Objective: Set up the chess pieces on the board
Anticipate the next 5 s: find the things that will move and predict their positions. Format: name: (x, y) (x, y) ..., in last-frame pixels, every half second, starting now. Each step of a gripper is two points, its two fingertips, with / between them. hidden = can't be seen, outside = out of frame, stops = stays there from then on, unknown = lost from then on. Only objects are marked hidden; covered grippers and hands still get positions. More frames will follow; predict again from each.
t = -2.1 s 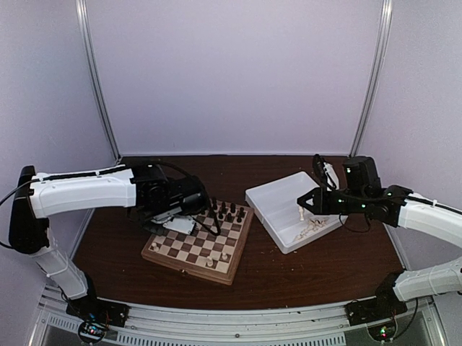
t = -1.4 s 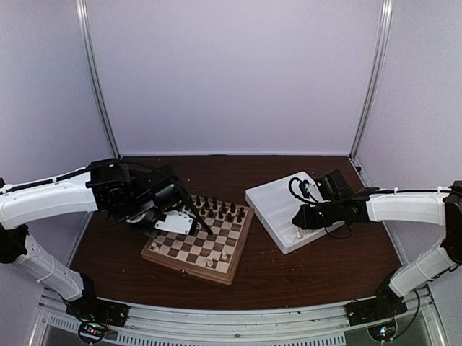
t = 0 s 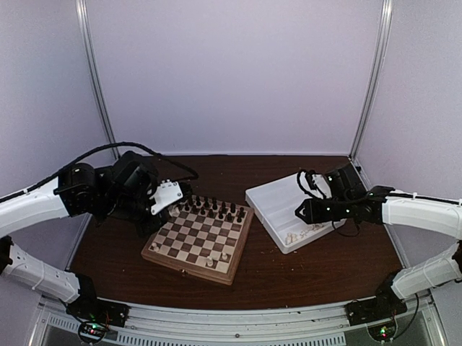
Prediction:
white chess piece: (174, 212) (185, 212) (189, 216) (194, 221) (198, 224) (199, 225) (199, 227) (199, 234) (196, 235) hidden (223, 220)
left gripper: (169, 215)/(170, 218) (180, 216)/(182, 219) (186, 220)/(186, 224) (191, 225)/(191, 229) (194, 228)/(194, 232) (195, 229)/(195, 233) (196, 231)/(195, 235) (196, 235)/(195, 238) (195, 234)/(194, 237) (187, 226)/(186, 230) (187, 222)/(187, 227)
right gripper: (295, 210)/(296, 214) (266, 211)/(272, 219) (253, 212)/(274, 232) (232, 228)/(247, 253) (221, 225)/(230, 258) (216, 224)/(223, 257) (207, 221)/(211, 252) (194, 223)/(200, 245) (193, 227)/(196, 240) (202, 230)/(203, 235) (215, 227)/(217, 230)

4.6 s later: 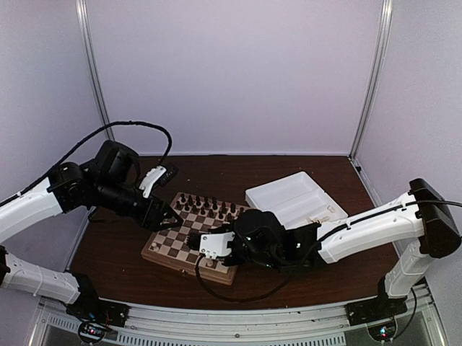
white chess piece: hidden (223, 220) (212, 216) hidden hidden (204, 225) (196, 235) (189, 247) (190, 253) (192, 259) (197, 264)
left gripper: (183, 220)/(180, 225) (189, 223)/(189, 228) (198, 200)/(203, 221) (207, 203)/(210, 216) (212, 207)/(213, 214) (209, 212)/(208, 217) (197, 225)/(197, 230) (192, 238)/(192, 242) (193, 245)/(193, 249) (196, 253)/(196, 257) (200, 258)/(200, 261)
right gripper: (208, 230)/(209, 234) (218, 226)/(219, 229) (205, 223)/(206, 226) (202, 223)/(203, 226) (201, 223)/(201, 226) (209, 220)/(205, 233) (227, 220)/(236, 240) (244, 217)/(265, 238) (257, 210)/(278, 232) (266, 205)/(286, 228) (266, 204)/(286, 228)

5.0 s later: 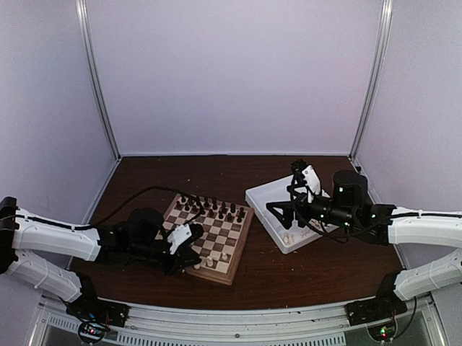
left gripper: (201, 258)/(201, 262) (204, 254)/(204, 257) (206, 252)/(206, 256) (205, 249)/(205, 255) (203, 247)/(204, 254) (192, 243)/(193, 251) (167, 237)/(166, 246) (158, 239)/(155, 248) (159, 243)/(154, 250) (164, 242)/(160, 247) (174, 236)/(170, 240)

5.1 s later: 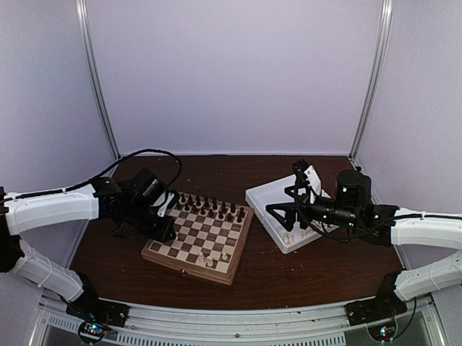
short white chess piece: hidden (206, 252) hidden hidden hidden hidden hidden hidden (221, 264) stops
left gripper: (175, 235)/(172, 239) (214, 246)/(208, 250) (224, 258)/(219, 262) (225, 262)/(219, 267) (225, 263)/(219, 268) (225, 263)/(219, 268) (225, 263)/(218, 269) (227, 262)/(216, 270) (229, 260)/(216, 266) (226, 239)/(211, 248) (202, 220)/(185, 235)
right gripper: (266, 207)/(289, 231) (267, 209)/(290, 232) (269, 209)/(292, 233) (271, 208)/(293, 233) (271, 208)/(294, 232) (271, 208)/(295, 233) (271, 209)/(295, 234) (271, 210)/(295, 234) (273, 211)/(296, 236) (284, 201)/(299, 220) (293, 207)/(300, 217)

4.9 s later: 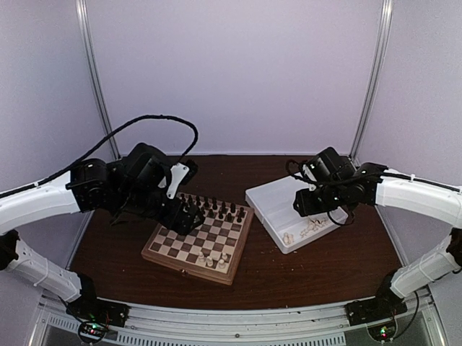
white chess piece: (287, 239) (287, 239) (287, 239) (287, 239) hidden hidden (274, 207) (272, 195) (272, 178) (270, 168) (265, 168)
left gripper: (204, 219)/(186, 234) (194, 222)/(176, 239) (189, 225)/(171, 243) (187, 226)/(170, 244) (187, 226)/(170, 244) (194, 223)/(182, 240) (214, 217)/(215, 227) (234, 204)/(242, 213) (246, 183)/(259, 196) (255, 168)/(270, 184) (254, 168)/(267, 180)
right gripper: (294, 205)/(301, 216) (285, 219)/(291, 225) (282, 229)/(288, 233) (282, 234)/(287, 237) (287, 228)/(291, 231) (287, 215)/(290, 218) (274, 200)/(275, 203) (270, 183)/(270, 186) (273, 165)/(274, 169) (274, 154)/(274, 157) (270, 154)/(270, 158)

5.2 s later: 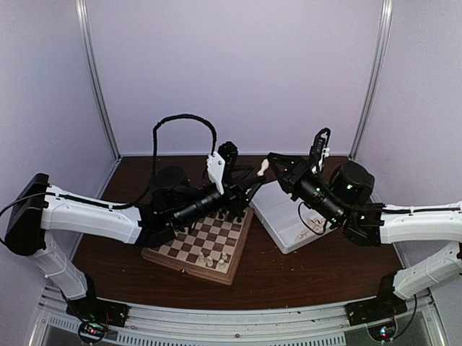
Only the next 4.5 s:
white chess piece: (263, 167) (261, 167) (251, 171) (214, 197) hidden hidden hidden hidden hidden (156, 247)
left gripper: (253, 169)/(266, 178) (258, 172)/(262, 176) (250, 174)/(253, 179) (213, 199)/(216, 203) (168, 220)/(167, 224) (159, 236)/(155, 240) (159, 244)/(155, 247) stops
right gripper: (268, 154)/(268, 158) (266, 155)/(265, 159) (269, 156)/(268, 162) (302, 167)/(302, 173) (303, 187)/(305, 200) (299, 195)/(304, 222) (297, 198)/(305, 228) stops

